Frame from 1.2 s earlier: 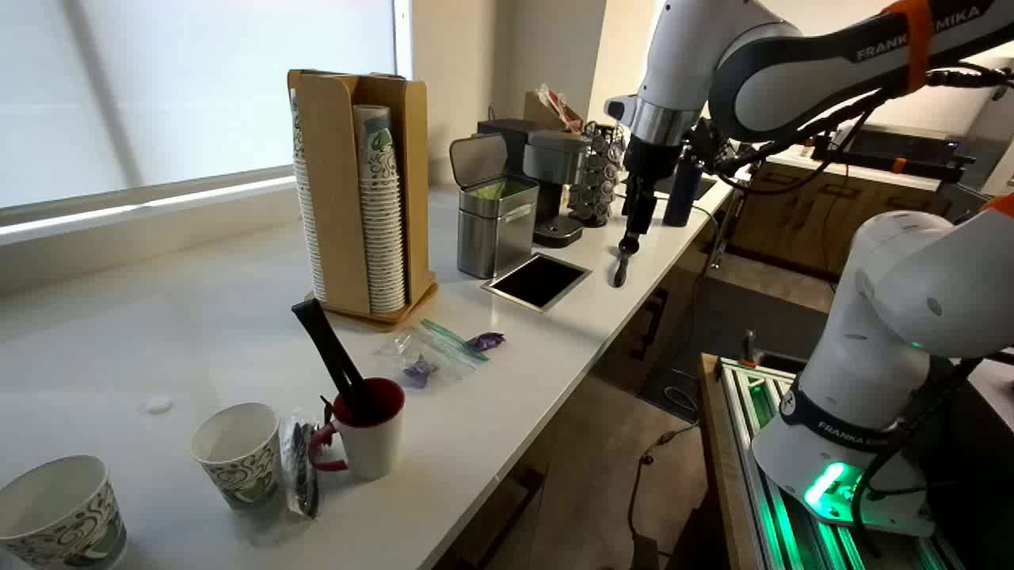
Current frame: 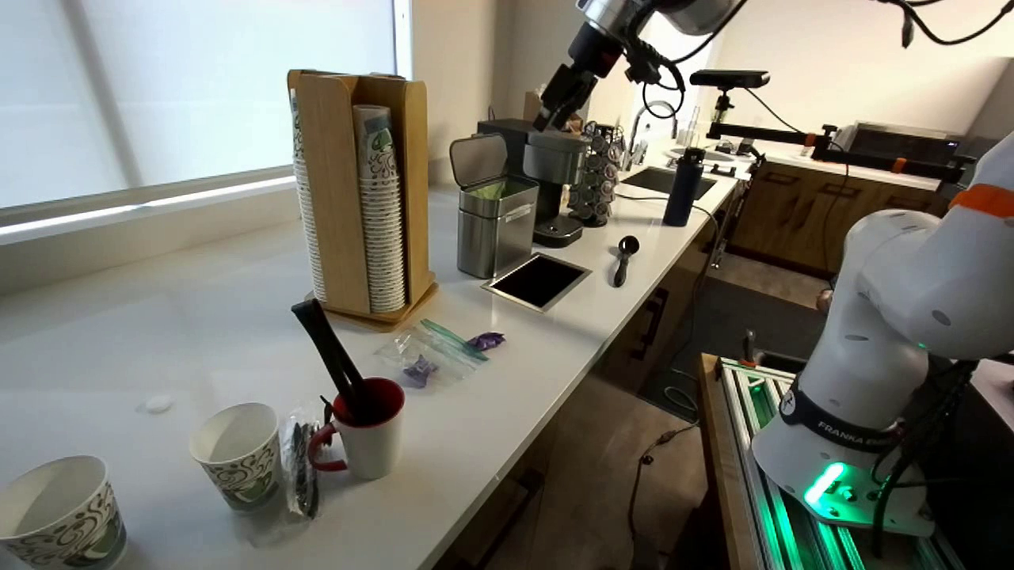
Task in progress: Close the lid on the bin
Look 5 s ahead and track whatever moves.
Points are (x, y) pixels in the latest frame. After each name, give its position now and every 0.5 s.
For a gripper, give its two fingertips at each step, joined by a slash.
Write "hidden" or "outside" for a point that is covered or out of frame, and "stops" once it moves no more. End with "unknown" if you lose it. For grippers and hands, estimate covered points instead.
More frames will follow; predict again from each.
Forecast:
gripper: (555, 127)/(538, 129) (543, 115)/(521, 112) (525, 82)/(501, 81) (509, 92)/(478, 89) (506, 91)/(474, 87) (496, 81)/(464, 78) (497, 83)/(467, 83) (506, 95)/(479, 99) (501, 93)/(474, 98) (495, 95)/(470, 101) (498, 118)/(482, 127)

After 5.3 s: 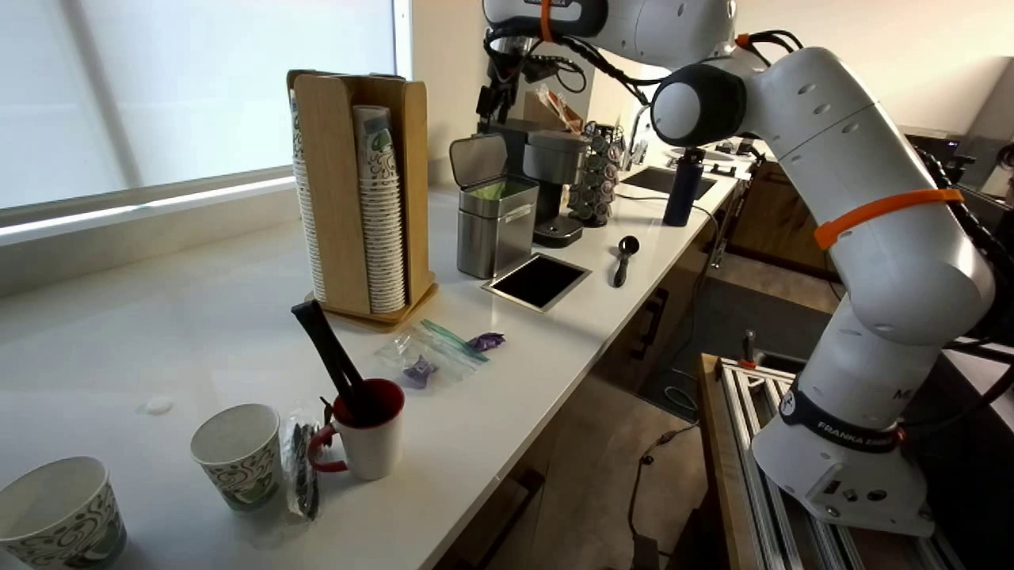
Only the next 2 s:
gripper: (502, 123)/(486, 132) (473, 112)/(454, 119) (467, 116)/(447, 121) (473, 125)/(452, 132) (485, 137)/(464, 145)

